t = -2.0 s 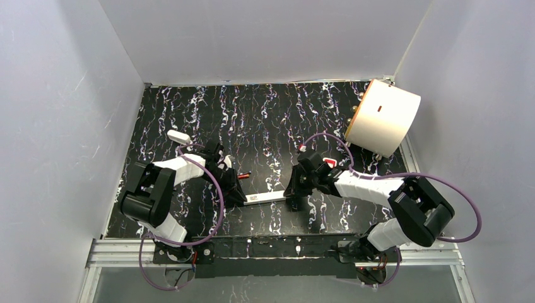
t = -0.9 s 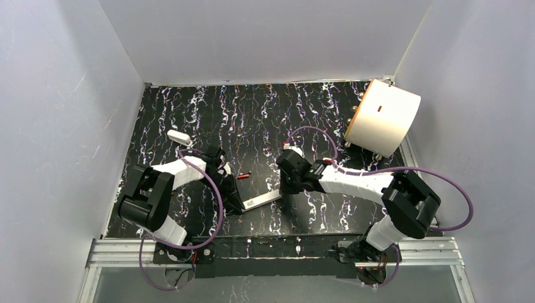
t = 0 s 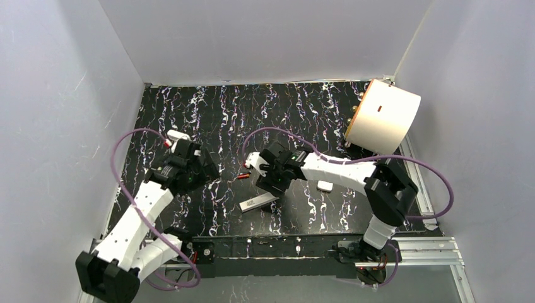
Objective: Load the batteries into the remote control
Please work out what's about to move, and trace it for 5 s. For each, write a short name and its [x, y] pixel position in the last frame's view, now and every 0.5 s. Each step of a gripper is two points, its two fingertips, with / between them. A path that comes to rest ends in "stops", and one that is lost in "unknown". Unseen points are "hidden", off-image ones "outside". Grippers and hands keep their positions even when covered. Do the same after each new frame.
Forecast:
slim white remote: [259, 201] [258, 200] [256, 197] [265, 177] [293, 138] [295, 134] stops
white remote with red face: [327, 174] [327, 174] [327, 174] [327, 174] [327, 174] [327, 174] [327, 174] [327, 174] [316, 170] [305, 166] [292, 161]
robot's left gripper: [196, 187]/[217, 175] [180, 184]/[201, 169] [181, 179]/[203, 165] [181, 178]/[203, 163] [187, 178]/[208, 164] [190, 179]/[211, 165] [190, 175]/[213, 163] [194, 175]/[216, 164] [201, 176]/[223, 165] [208, 175]/[229, 165] [221, 151]/[239, 141]
robot's right gripper: [274, 196]/[280, 181] [270, 200]/[272, 185] [268, 200]/[269, 195] [263, 176]/[266, 169] [289, 145]/[295, 143] [292, 142]/[299, 141] [292, 144]/[307, 142] [320, 171]/[344, 171] [315, 179]/[337, 181] [316, 177]/[330, 180] [286, 165]/[296, 168]

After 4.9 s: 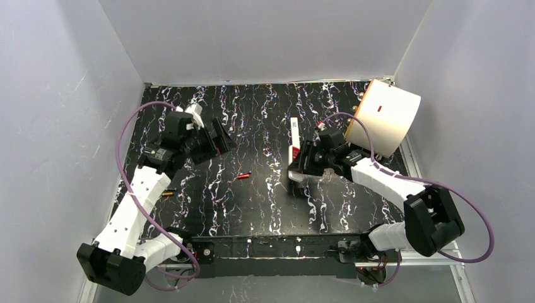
white remote with red face: [295, 162] [272, 150] [254, 139] [253, 139] [250, 141] [244, 144] [244, 140] [247, 128] [247, 115] stops
white battery cover: hidden hidden [259, 155] [258, 154] [255, 155] [250, 154] [251, 151] [255, 140] [258, 130] stops
robot's left gripper: [218, 155]/[237, 146] [247, 144]/[256, 132] [255, 141]/[259, 130] [256, 140]/[258, 133] [250, 143]/[255, 135] [244, 144]/[249, 134] [243, 144]/[248, 134] [240, 145]/[251, 129] [251, 125]/[254, 115] [252, 115]/[252, 114] [252, 115]/[252, 114]
robot's right gripper: [289, 167]/[300, 171] [266, 149]/[269, 152] [256, 146]/[255, 150] [254, 147]/[253, 150] [253, 147]/[262, 143] [244, 160]/[258, 153] [245, 155]/[254, 151] [254, 140]/[257, 139] [253, 126]/[254, 126] [249, 127]/[249, 129] [257, 122]/[258, 126]

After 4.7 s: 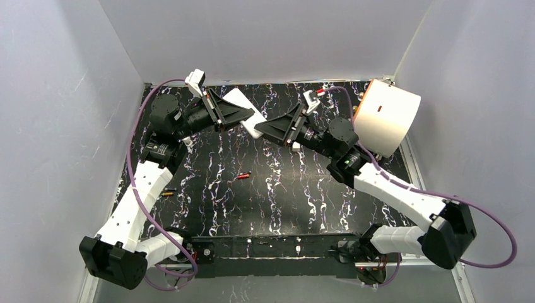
white remote with red face: [246, 112] [245, 110] [247, 112] [249, 116] [245, 115] [241, 113] [243, 115] [243, 117] [241, 119] [239, 123] [236, 127]
white battery cover: [258, 129] [258, 127] [259, 129] [262, 132] [259, 130] [255, 128] [258, 130] [260, 132] [265, 134] [272, 137] hidden
robot's left gripper: [252, 115]/[252, 114] [252, 114]/[252, 112] [253, 113]/[253, 111] [255, 116]/[255, 115] [250, 114]/[250, 113] [246, 112]/[246, 111] [246, 114]/[247, 113] [246, 116]/[247, 115] [246, 117]/[247, 116] [242, 125]/[243, 124] [240, 128]/[241, 128]
robot's right gripper: [256, 125]/[258, 131] [253, 120]/[254, 124] [254, 121]/[254, 123] [258, 127]/[258, 128] [253, 122]/[252, 125] [251, 121]/[253, 133] [259, 123]/[261, 132] [260, 128]/[261, 132] [260, 130]/[260, 130] [274, 137]/[274, 137] [277, 167]/[277, 167]

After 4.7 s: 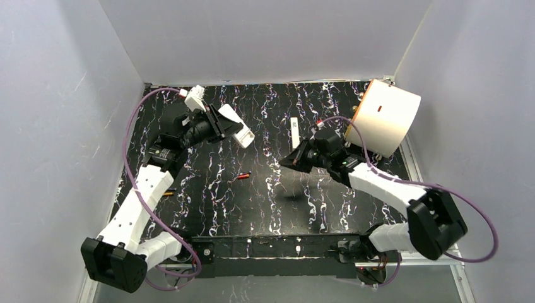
white remote with red face: [237, 126] [236, 128] [235, 130] [236, 125] [238, 119] [238, 113] [244, 116] [245, 122] [224, 132] [203, 143] [189, 152]
robot's left gripper: [240, 127]/[242, 126] [239, 130]/[241, 129] [239, 131]/[240, 131] [239, 129]/[241, 129] [242, 120]/[243, 119] [245, 114]/[245, 112] [246, 118]/[246, 114] [247, 128]/[247, 128] [234, 132]/[236, 131] [207, 147]/[209, 147] [197, 155]/[200, 155]
robot's right gripper: [280, 162]/[280, 162] [272, 171]/[272, 171] [274, 179]/[275, 180] [279, 171]/[292, 177] [269, 125]/[275, 131] [252, 116]/[252, 118] [258, 118]/[257, 118] [257, 124]/[257, 123] [260, 125]/[267, 125] [264, 143]/[275, 149] [236, 164]/[248, 163]

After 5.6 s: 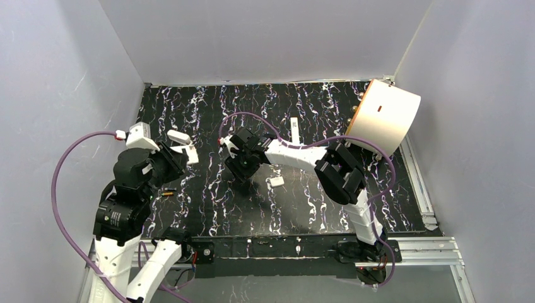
white remote with red face: [180, 156] [181, 154] [181, 154] [181, 153] [180, 153] [178, 151] [181, 147] [204, 136] [244, 122] [252, 110] [252, 108]
robot's left gripper: [184, 157]/[187, 155] [185, 155]/[188, 153] [186, 154]/[189, 153] [186, 153]/[189, 152] [186, 153]/[189, 152] [182, 152]/[185, 150] [180, 150]/[183, 149] [212, 138]/[214, 137] [249, 126]/[250, 125] [256, 111]/[256, 110] [257, 110]/[256, 108]
robot's right gripper: [237, 183]/[245, 176] [236, 182]/[243, 175] [236, 181]/[242, 173] [237, 181]/[243, 173] [240, 184]/[245, 176] [242, 184]/[244, 179] [249, 184]/[249, 183] [260, 138]/[261, 138] [272, 108]/[273, 108] [273, 105]/[274, 105] [270, 98]/[271, 98]

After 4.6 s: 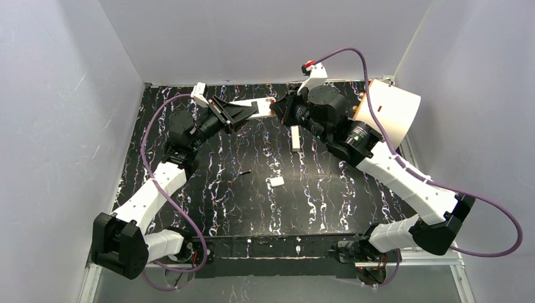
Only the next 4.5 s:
robot's right gripper: [273, 104]/[274, 104] [269, 99]/[271, 98] [266, 102]/[269, 101] [264, 103]/[269, 102] [261, 102]/[272, 100] [265, 97]/[285, 96] [285, 94]/[296, 108] [263, 91]/[270, 109] [263, 86]/[267, 100] [259, 94]/[262, 102]

